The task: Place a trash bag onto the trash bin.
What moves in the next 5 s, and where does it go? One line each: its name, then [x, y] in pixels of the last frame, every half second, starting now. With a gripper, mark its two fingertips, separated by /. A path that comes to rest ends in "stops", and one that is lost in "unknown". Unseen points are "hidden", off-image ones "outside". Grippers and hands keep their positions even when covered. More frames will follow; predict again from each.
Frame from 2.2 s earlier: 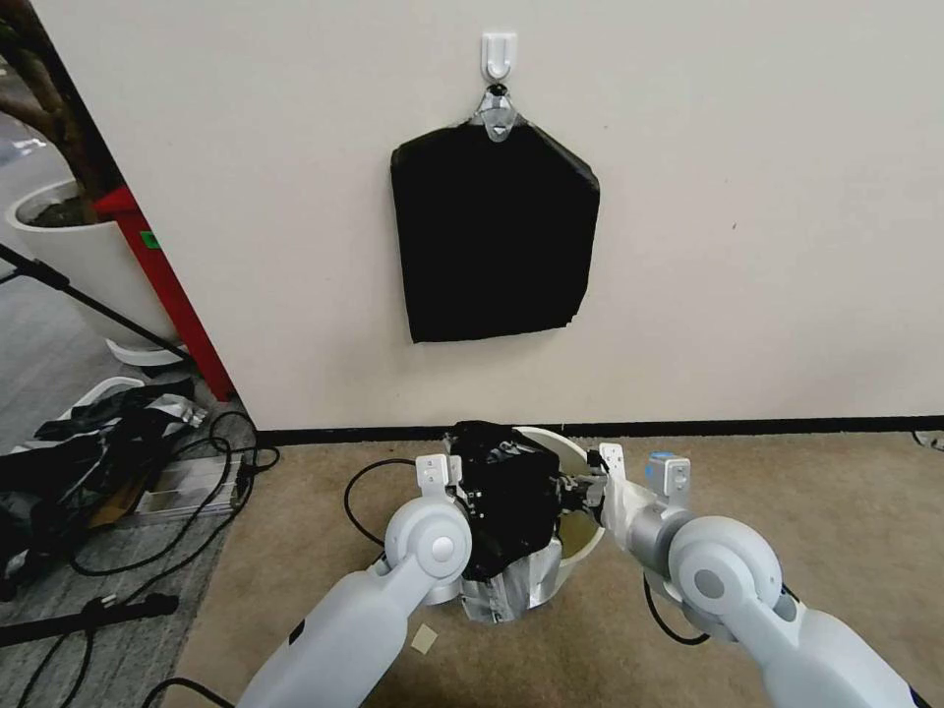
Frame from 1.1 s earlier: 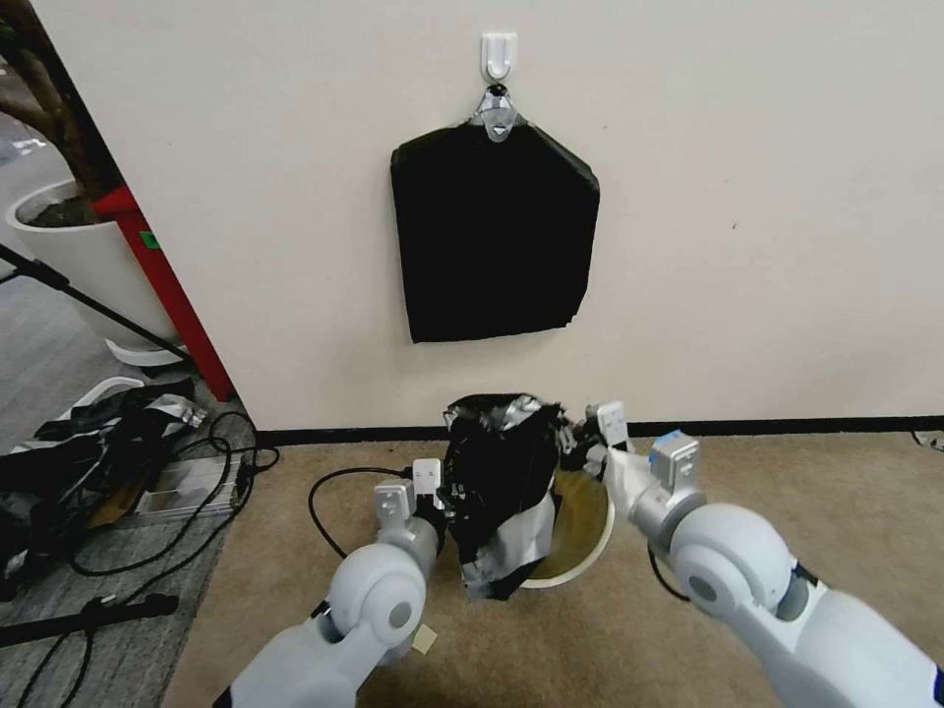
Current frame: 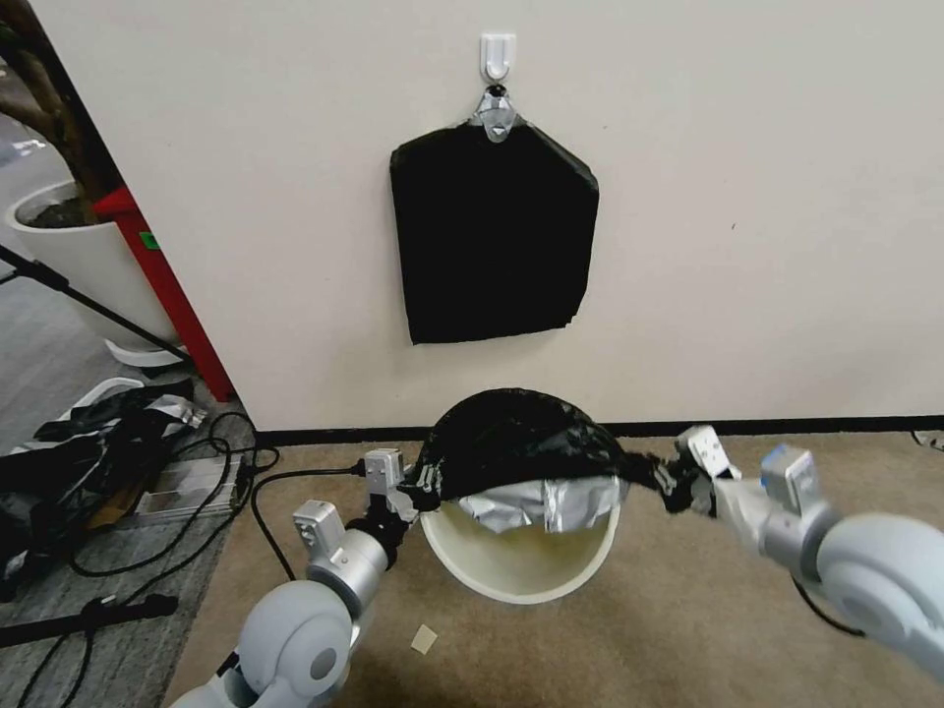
black trash bag with silver side: [525, 462] [515, 471] [505, 456] [494, 439] [495, 446] [504, 454] [511, 457] [510, 465] [509, 487] [514, 494] [495, 479]
round cream trash bin: [521, 500] [507, 501] [499, 481] [488, 461] [491, 469] [501, 481] [508, 488] [509, 491] [508, 487] [513, 488] [493, 476]
left gripper: [432, 478]/[438, 482] [421, 476]/[427, 480] [413, 468]/[419, 472] [405, 457]/[411, 461] [408, 460]/[414, 464] [416, 469]/[422, 473] [420, 475]/[426, 480] [422, 479]/[428, 484] [421, 476]/[427, 481] [422, 481]/[428, 486] [409, 476]/[415, 481]
right gripper: [628, 463]/[625, 471] [619, 486]/[616, 494] [612, 495]/[628, 495] [602, 507]/[652, 482] [564, 524]/[623, 469] [545, 521]/[588, 473] [552, 508]/[572, 487] [555, 509]/[559, 507] [531, 585]/[536, 581] [532, 604]/[536, 600] [545, 600]/[558, 575]

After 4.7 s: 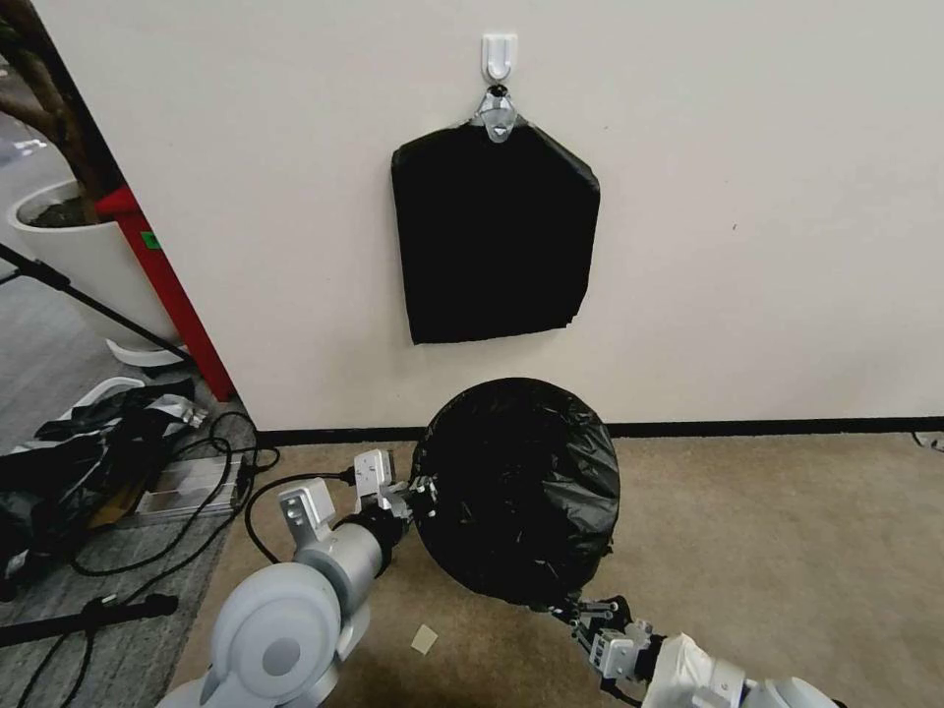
black trash bag with silver side: [518, 493] [479, 471] [486, 475] [511, 486] [528, 496] [547, 516] [555, 535] [554, 550] [555, 557] [558, 559] [561, 541]
round cream trash bin: [516, 490] [478, 468] [486, 476] [511, 488] [528, 498] [547, 517] [555, 537] [554, 551] [555, 557] [558, 559] [561, 543]
left gripper: [423, 485]/[429, 490] [400, 471]/[406, 475] [408, 476]/[415, 480] [434, 485]/[441, 488] [450, 494]/[458, 496] [465, 510]/[472, 513] [470, 526]/[478, 529] [469, 537]/[476, 540] [471, 542]/[478, 545] [474, 543]/[481, 546] [469, 531]/[476, 534]
right gripper: [538, 597]/[543, 593] [550, 602]/[568, 563] [530, 568]/[567, 531] [526, 517]/[551, 502] [525, 499]/[539, 493] [527, 504]/[538, 500] [530, 511]/[541, 508] [531, 512]/[541, 509] [530, 509]/[540, 506] [528, 504]/[538, 501] [519, 506]/[529, 503]

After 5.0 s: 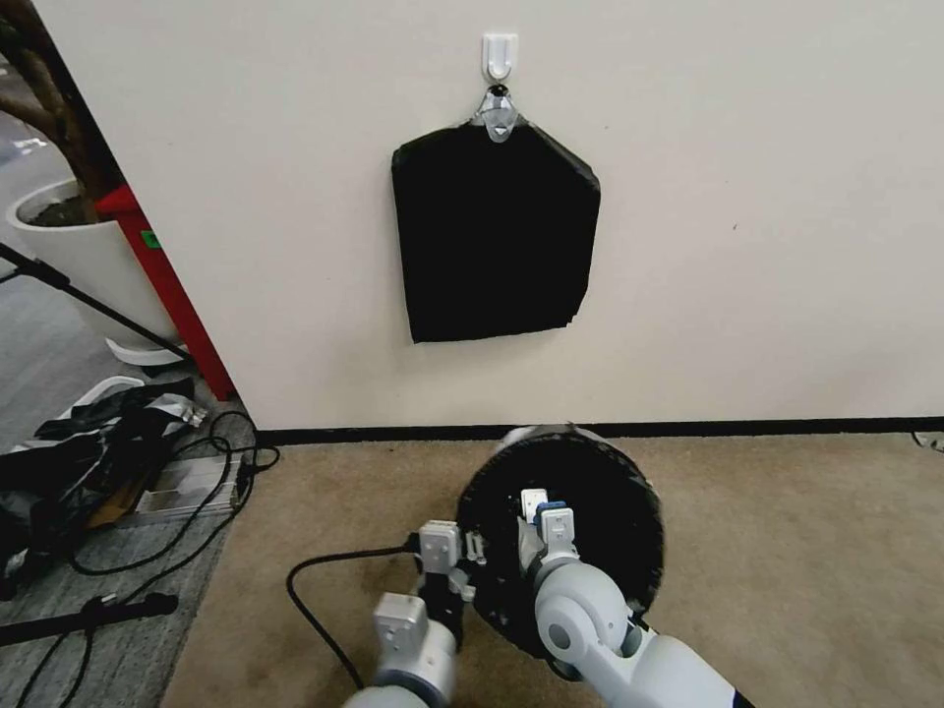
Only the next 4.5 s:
black trash bag with silver side: [561, 541] [525, 540] [493, 528] [487, 533] [493, 541] stops
round cream trash bin: [561, 543] [525, 541] [493, 529] [487, 533] [493, 540] stops
left gripper: [469, 531]/[476, 534] [440, 516]/[447, 519] [411, 511]/[419, 514] [408, 521]/[415, 524] [418, 520]/[429, 524] [363, 508]/[403, 512] [292, 494]/[366, 499] stops
right gripper: [519, 506]/[529, 503] [500, 504]/[510, 501] [534, 500]/[578, 479] [550, 504]/[625, 476] [554, 508]/[630, 482] [582, 493]/[657, 476] [617, 473]/[690, 466] stops

